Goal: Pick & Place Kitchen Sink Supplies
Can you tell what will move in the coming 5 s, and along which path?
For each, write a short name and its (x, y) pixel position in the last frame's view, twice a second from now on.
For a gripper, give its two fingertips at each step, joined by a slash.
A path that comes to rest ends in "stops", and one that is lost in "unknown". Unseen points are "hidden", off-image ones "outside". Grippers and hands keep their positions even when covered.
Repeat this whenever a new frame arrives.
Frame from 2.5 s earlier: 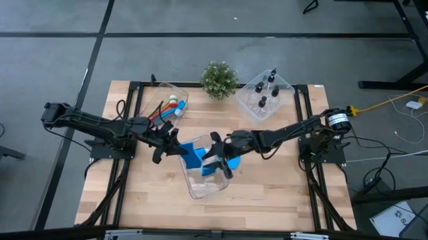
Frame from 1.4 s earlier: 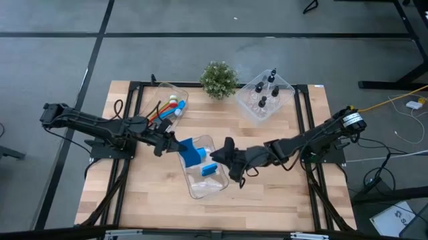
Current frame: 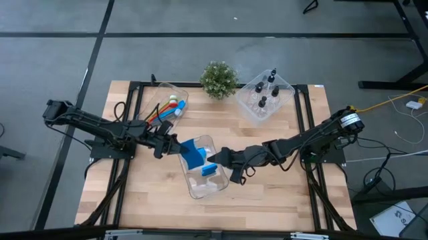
blue sponge with dark scouring pad: (191, 155) (191, 156) (191, 155) (191, 155) (192, 154) (192, 154) (192, 153) (191, 153) (192, 154) (195, 152) (206, 149)
robot's right gripper: (210, 160)/(207, 159) (211, 160)/(208, 160) (211, 161)/(209, 159) (208, 158)/(205, 158) (206, 162)/(204, 162) (204, 163)/(202, 163) (200, 164)/(199, 164) (199, 162)/(199, 162) (199, 161)/(199, 161) (201, 160)/(201, 160) (210, 159)/(210, 158)

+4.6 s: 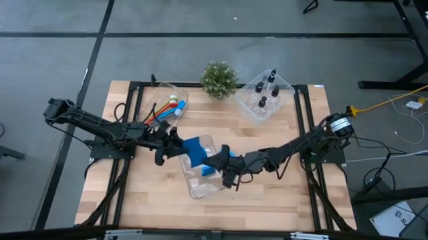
blue sponge with dark scouring pad: (196, 152) (209, 148) (213, 146) (213, 148) (216, 149) (216, 151) (215, 151) (212, 155) (209, 159) stops
robot's left gripper: (191, 146)/(189, 151) (188, 148)/(186, 155) (177, 144)/(175, 150) (172, 143)/(170, 148) (170, 142)/(169, 148) (170, 137)/(169, 143) (170, 132)/(169, 137) stops
robot's right gripper: (202, 161)/(202, 161) (214, 157)/(214, 156) (218, 154)/(219, 153) (219, 155)/(219, 154) (221, 155)/(221, 155) (222, 158)/(222, 157) (222, 158)/(222, 157) (214, 164)/(214, 164) (213, 167)/(213, 166) stops

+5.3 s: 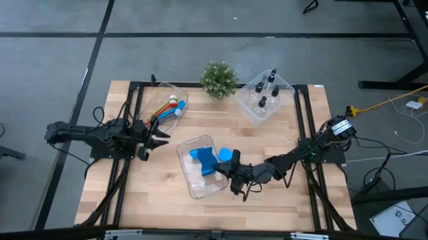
robot's left gripper: (170, 137)/(169, 142) (181, 150)/(181, 153) (195, 156)/(194, 158) (200, 155)/(199, 160) (200, 157)/(199, 165) (203, 158)/(203, 162) (203, 157)/(203, 158) (203, 157)/(203, 157) stops
robot's right gripper: (212, 166)/(212, 166) (212, 164)/(212, 164) (212, 164)/(212, 164) (212, 164)/(212, 164) (211, 165)/(211, 165) (210, 166)/(210, 165) (210, 166)/(210, 165) (210, 167)/(210, 166) (214, 168)/(215, 159) (218, 169)/(218, 158) (218, 169)/(218, 158)

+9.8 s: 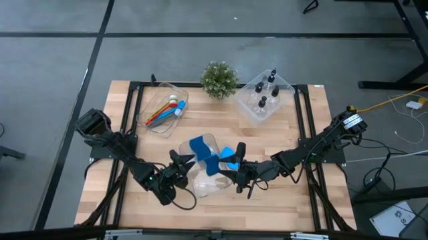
robot's left gripper: (195, 156)/(195, 161) (179, 143)/(181, 151) (164, 132)/(167, 140) (164, 136)/(166, 144) (168, 143)/(167, 150) (172, 134)/(172, 139) (174, 129)/(174, 132) (173, 127)/(173, 129) (173, 125)/(173, 125) stops
robot's right gripper: (218, 170)/(218, 160) (218, 170)/(218, 160) (218, 171)/(219, 160) (219, 170)/(220, 159) (217, 168)/(218, 156) (218, 166)/(218, 155) (217, 162)/(218, 151) (218, 158)/(219, 148) (218, 158)/(219, 148) (222, 158)/(224, 147) (235, 168)/(236, 158)

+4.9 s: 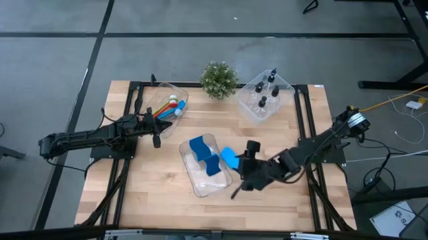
robot's right gripper: (232, 166)/(234, 156) (245, 165)/(247, 155) (243, 163)/(245, 154) (241, 165)/(243, 156) (240, 166)/(242, 156) (236, 173)/(237, 163) (238, 173)/(239, 166) (239, 172)/(239, 165) (238, 168)/(237, 162) (238, 168)/(237, 162) (236, 164)/(236, 162)

